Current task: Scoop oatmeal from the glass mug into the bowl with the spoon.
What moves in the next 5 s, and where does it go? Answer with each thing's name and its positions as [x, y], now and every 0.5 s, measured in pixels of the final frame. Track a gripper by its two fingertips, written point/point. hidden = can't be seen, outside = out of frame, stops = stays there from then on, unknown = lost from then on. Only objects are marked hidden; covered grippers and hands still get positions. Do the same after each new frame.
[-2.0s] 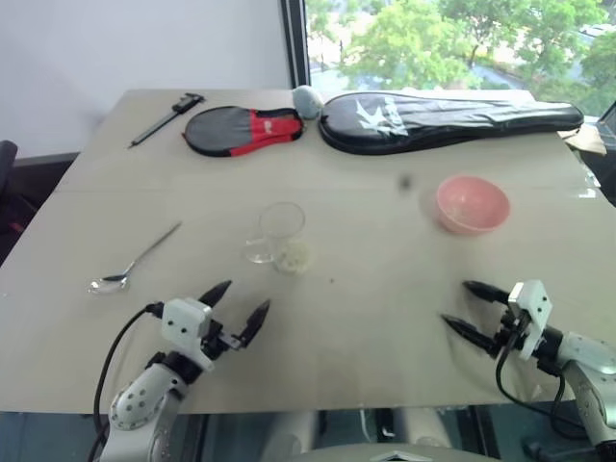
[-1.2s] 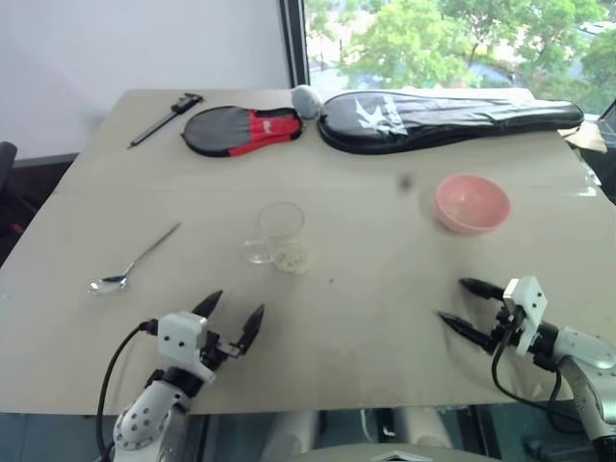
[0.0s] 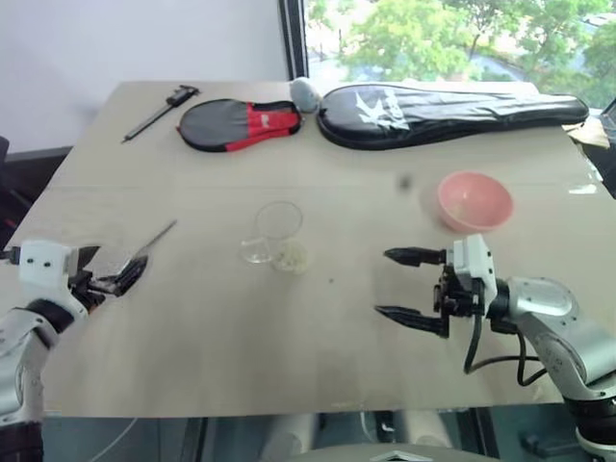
metal spoon: [133, 261] [149, 262] [129, 264] [104, 135] [228, 71] [274, 50] [281, 57] [286, 64] [297, 70] [397, 119] [398, 125]
glass mug with oatmeal: [280, 239] [280, 239] [269, 239] [269, 239] [266, 239] [257, 238] stops
left gripper: [100, 246]/[148, 256] [133, 255]/[158, 261] [130, 263]/[135, 266] [103, 134]/[110, 137] [216, 68]/[223, 73] [264, 44]/[271, 50] [275, 52]/[281, 58] [277, 62]/[283, 68] [142, 0]/[216, 38] [156, 227]/[196, 242] [198, 250]/[232, 267]
right gripper: [383, 253]/[374, 308] [389, 248]/[375, 298] [391, 248]/[375, 296] [392, 178]/[366, 212] [355, 61]/[347, 72] [319, 12]/[335, 65] [324, 21]/[334, 59] [323, 32]/[331, 59] [332, 35]/[340, 61] [425, 87]/[430, 104] [426, 94]/[431, 111]

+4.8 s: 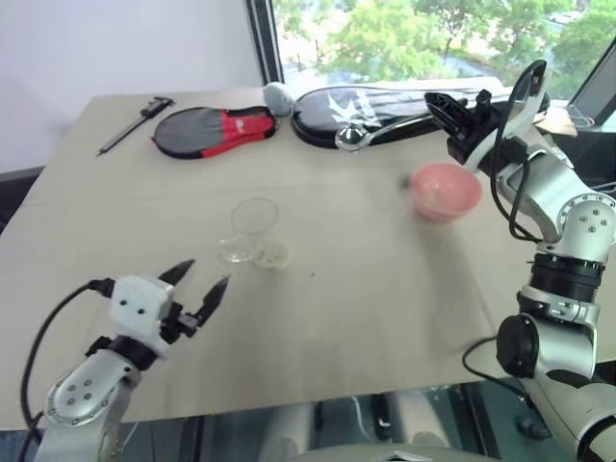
metal spoon: [397, 125] [400, 125] [398, 123] [375, 134] [344, 159] [342, 184] [364, 180] [403, 160] [437, 151] [453, 150] [457, 152]
glass mug with oatmeal: [257, 238] [257, 238] [258, 243] [271, 239] [300, 211] [315, 204] [335, 197] [363, 187] [382, 185] [389, 186] [390, 185]
left gripper: [194, 259]/[229, 276] [203, 236]/[236, 254] [220, 222]/[240, 235] [248, 207]/[253, 213] [281, 178]/[285, 183] [305, 166]/[308, 172] [325, 158]/[329, 164] [347, 151]/[351, 157] [363, 151]/[367, 157] [368, 154]/[372, 159] [369, 153]/[372, 159]
right gripper: [424, 93]/[430, 111] [427, 94]/[433, 111] [426, 92]/[432, 110] [397, 98]/[403, 116] [351, 122]/[360, 138] [342, 155]/[350, 167] [366, 153]/[374, 164] [413, 130]/[421, 142] [454, 123]/[462, 138] [479, 128]/[485, 143] [489, 132]/[492, 146]

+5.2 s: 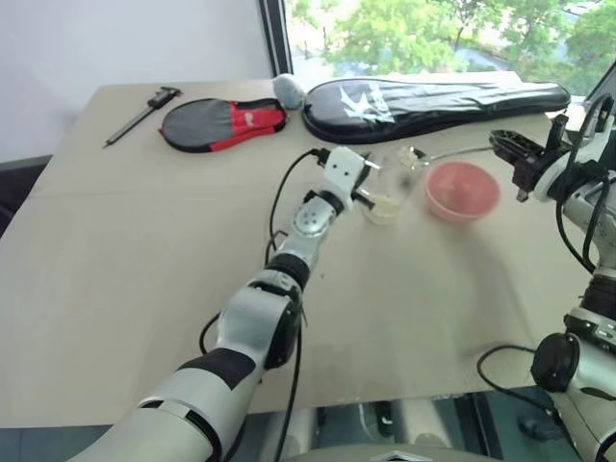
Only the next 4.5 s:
metal spoon: [458, 152] [471, 144] [491, 147] [503, 172] [485, 168] [445, 156] [368, 163] [344, 194] [337, 207] [334, 213]
glass mug with oatmeal: [390, 185] [388, 180] [376, 177] [331, 181] [296, 196] [295, 205] [308, 215] [320, 219] stops
left gripper: [369, 153]/[372, 159] [366, 149]/[369, 155] [352, 147]/[356, 153] [307, 151]/[313, 155] [267, 163]/[273, 167] [266, 175]/[273, 180] [280, 184]/[287, 189] [288, 187]/[299, 194] [277, 187]/[302, 201] [269, 191]/[301, 208]
right gripper: [491, 133]/[493, 147] [506, 126]/[507, 141] [527, 131]/[528, 147] [532, 153]/[535, 167] [496, 139]/[502, 154] [463, 125]/[469, 139] [385, 126]/[394, 141] [351, 152]/[360, 164] [347, 146]/[356, 158] [345, 143]/[353, 156]

